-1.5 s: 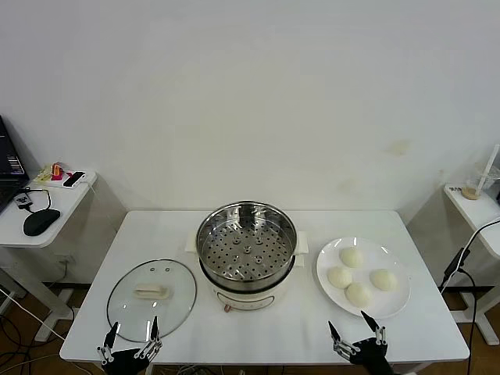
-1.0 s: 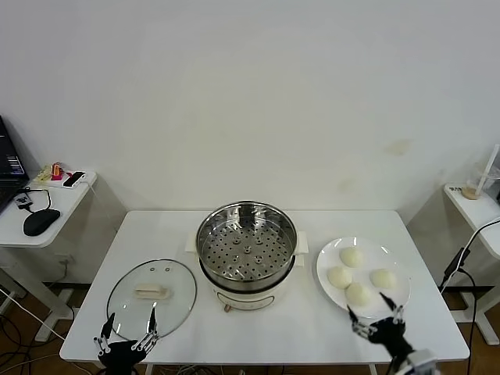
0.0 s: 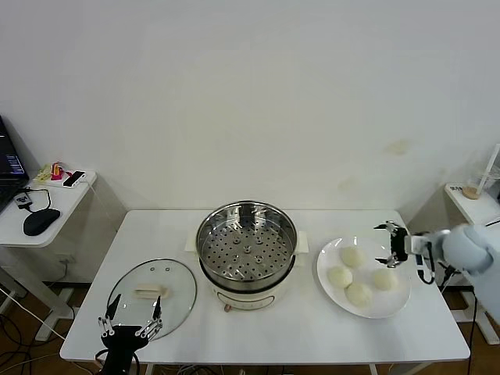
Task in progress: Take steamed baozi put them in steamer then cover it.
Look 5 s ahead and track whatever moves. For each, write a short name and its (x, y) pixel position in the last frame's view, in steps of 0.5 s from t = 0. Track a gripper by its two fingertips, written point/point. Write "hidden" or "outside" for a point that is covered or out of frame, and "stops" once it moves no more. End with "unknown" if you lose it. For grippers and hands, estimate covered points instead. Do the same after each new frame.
white baozi: (352, 256) (352, 256) (351, 255) (351, 255) (342, 231) (334, 208) (294, 195) (253, 206) (243, 221) (241, 225) (241, 225)
robot's left gripper: (119, 296)/(157, 297) (117, 289)/(155, 290) (119, 287)/(157, 290) (119, 286)/(157, 289) (122, 285)/(159, 288) (124, 286)/(160, 288) (122, 289)/(158, 291) (116, 288)/(152, 289) (114, 284)/(150, 286) (113, 282)/(150, 284) (116, 274)/(153, 276)
robot's right gripper: (374, 232)/(377, 260) (363, 243)/(371, 269) (353, 244)/(361, 268) (352, 248)/(357, 265) (356, 238)/(362, 255) (339, 197)/(345, 215) (276, 181)/(286, 199) (241, 206)/(256, 218) (236, 219)/(253, 227) (234, 209)/(258, 223) (284, 190)/(303, 214)

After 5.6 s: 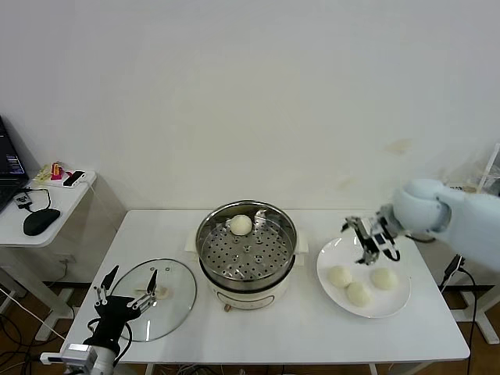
white baozi: (340, 277) (340, 277) (340, 277) (340, 276) (341, 276) (344, 264) (337, 239) (289, 217) (241, 228) (234, 235) (227, 241)
robot's left gripper: (116, 267)/(153, 271) (114, 271)/(150, 274) (113, 271)/(150, 274) (113, 270)/(149, 273) (113, 268)/(150, 272) (113, 266)/(150, 270) (114, 263)/(152, 266) (112, 260)/(150, 264) (106, 258)/(144, 261) stops
robot's right gripper: (348, 239)/(358, 268) (349, 259)/(357, 287) (344, 263)/(350, 290) (344, 266)/(349, 290) (344, 269)/(348, 287) (350, 255)/(353, 273) (340, 222)/(343, 242) (280, 204)/(283, 224) (239, 224)/(240, 243) (227, 237)/(227, 256) (226, 231)/(226, 255)

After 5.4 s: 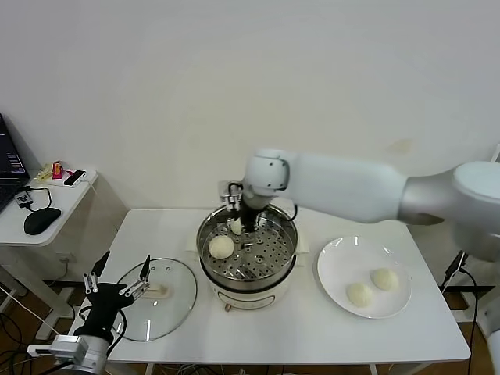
white baozi: (359, 295) (359, 295) (359, 295) (359, 295) (359, 295) (359, 295) (359, 292) (363, 271) (339, 216) (274, 216) (248, 247)
robot's left gripper: (107, 253)/(146, 257) (111, 255)/(149, 258) (115, 261)/(153, 265) (112, 264)/(150, 268) (107, 265)/(145, 269) (106, 264)/(144, 268) (105, 265)/(144, 268) (106, 263)/(145, 266) (106, 261)/(144, 265) (99, 261)/(138, 264) (90, 262)/(130, 264)
robot's right gripper: (244, 218)/(249, 246) (309, 216)/(320, 247) (363, 251)/(374, 282) (376, 275)/(386, 306) (368, 280)/(377, 310) (360, 281)/(367, 309) (359, 283)/(363, 303) (362, 259)/(367, 280) (334, 205)/(338, 226) (269, 210)/(277, 230) (242, 241)/(256, 257)

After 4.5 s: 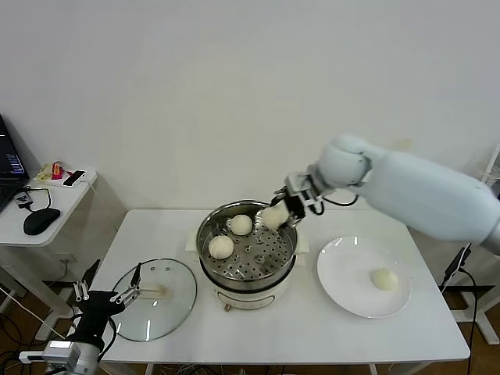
white baozi: (274, 216) (248, 247) (246, 261) (246, 265) stops
robot's left gripper: (99, 261)/(138, 264) (90, 262)/(130, 264) (86, 261)/(126, 263) (86, 260)/(126, 262) (86, 256)/(126, 258) (94, 251)/(134, 254) (100, 252)/(139, 256) stops
robot's right gripper: (269, 210)/(277, 230) (242, 241)/(256, 257) (238, 257)/(257, 268) (236, 255)/(263, 270) (251, 221)/(275, 241) (311, 208)/(325, 236) (373, 241)/(380, 270) (395, 259)/(401, 288) (393, 263)/(398, 291) (386, 267)/(391, 292) (388, 269)/(391, 288)

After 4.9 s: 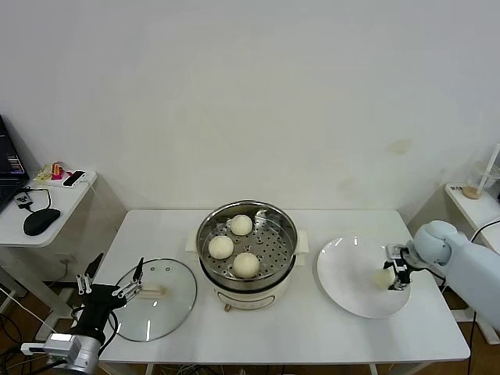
white baozi: (384, 278) (371, 259) (328, 224) (295, 216) (271, 231) (262, 238) stops
robot's left gripper: (101, 255)/(140, 259) (101, 253)/(139, 257) (102, 252)/(140, 256) (98, 252)/(137, 255) (92, 250)/(131, 253) (91, 250)/(130, 254) (91, 250)/(130, 253) (94, 252)/(132, 254) (94, 259)/(132, 262) (88, 263)/(122, 276) (125, 279)/(137, 298)
robot's right gripper: (387, 270)/(390, 290) (385, 251)/(389, 271) (339, 204)/(343, 225) (281, 207)/(284, 228) (266, 223)/(268, 243) (265, 227)/(267, 248) (269, 213)/(271, 241) (268, 194)/(261, 224) (295, 174)/(271, 196) (376, 218)/(345, 226) (408, 263)/(374, 266)

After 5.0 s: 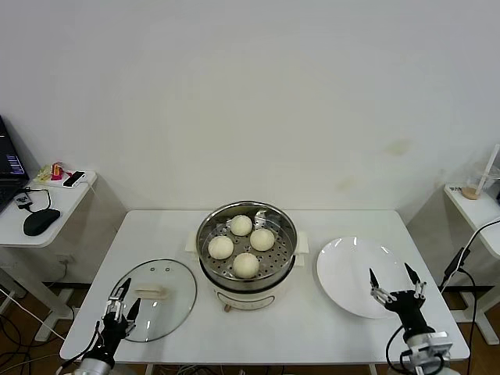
glass lid with cream handle: (152, 300) (152, 300) (152, 300) (150, 299) (148, 296) (145, 293) (136, 278) (123, 254) (160, 236) (203, 231) (234, 235)
robot's left gripper: (127, 280)/(138, 299) (142, 280)/(147, 299) (142, 271)/(146, 290) (143, 264)/(148, 284) (145, 269)/(148, 279) (146, 271)/(147, 273) (127, 259)/(128, 260) (106, 231)/(108, 233) (142, 207)/(143, 209) (190, 201)/(191, 203) (225, 203)/(225, 205)
robot's right gripper: (408, 265)/(375, 268) (415, 282)/(381, 285) (416, 290)/(382, 292) (413, 292)/(379, 295) (410, 294)/(376, 297) (408, 292)/(374, 296) (407, 291)/(373, 296) (403, 292)/(370, 298) (394, 292)/(361, 299) (383, 292)/(351, 299) (376, 294)/(346, 302)

